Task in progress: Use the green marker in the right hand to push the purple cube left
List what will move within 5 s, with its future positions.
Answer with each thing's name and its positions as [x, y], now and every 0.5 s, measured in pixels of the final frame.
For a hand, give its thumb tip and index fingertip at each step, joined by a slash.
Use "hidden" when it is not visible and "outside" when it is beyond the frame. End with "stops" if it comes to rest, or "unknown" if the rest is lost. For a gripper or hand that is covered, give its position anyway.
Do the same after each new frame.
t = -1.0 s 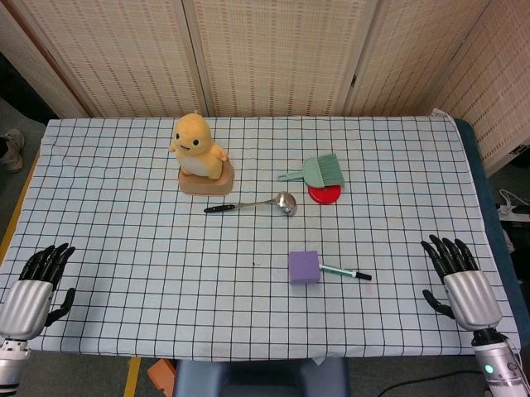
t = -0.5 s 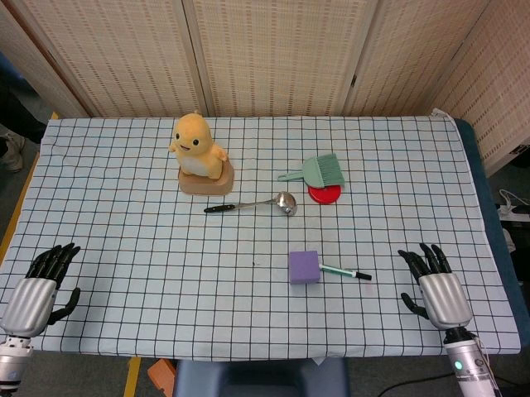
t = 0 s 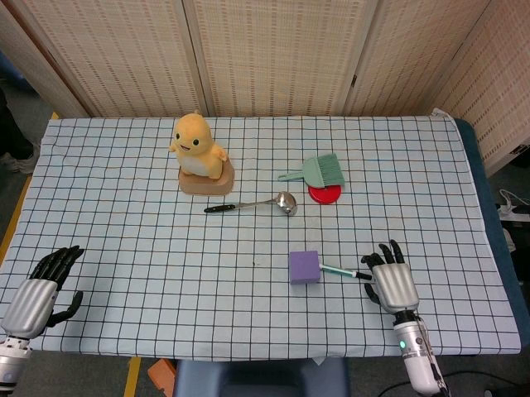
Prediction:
green marker with black cap: [345, 272] [345, 272] [345, 272] [345, 274] [345, 279] [345, 280] [345, 282] [345, 283] [346, 283] [355, 268] [343, 270]
right robot hand: [366, 284]/[362, 261] [346, 278]/[342, 259] [340, 278]/[338, 263] [338, 280]/[335, 265] [335, 282]/[333, 267] [335, 283]/[332, 268] [335, 284]/[331, 270] [335, 285]/[331, 270] [336, 284]/[334, 270] [347, 271]/[344, 256] [333, 275]/[329, 259]

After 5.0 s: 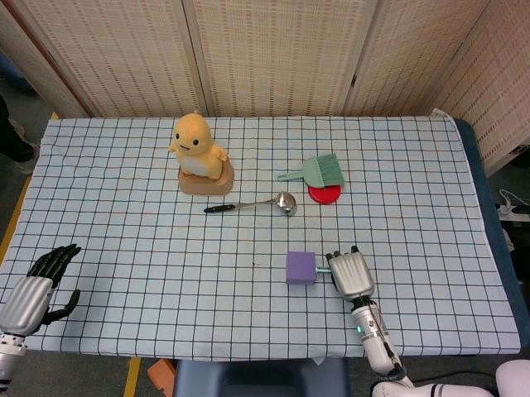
purple cube: [301, 268] [279, 269] [254, 268] [233, 266] [214, 265] [200, 266] [193, 267] stops
green marker with black cap: [343, 270] [321, 272] [296, 270] [275, 267] [256, 264] [242, 265] [246, 262] [301, 260] [360, 271] [359, 287] [359, 290]
right robot hand: [333, 275]/[329, 259] [311, 276]/[307, 261] [287, 274]/[283, 260] [265, 271]/[261, 257] [244, 269]/[240, 254] [231, 270]/[227, 255] [235, 268]/[230, 252] [291, 265]/[287, 250] [353, 273]/[347, 254] [365, 284]/[353, 245] [398, 289]/[395, 243]

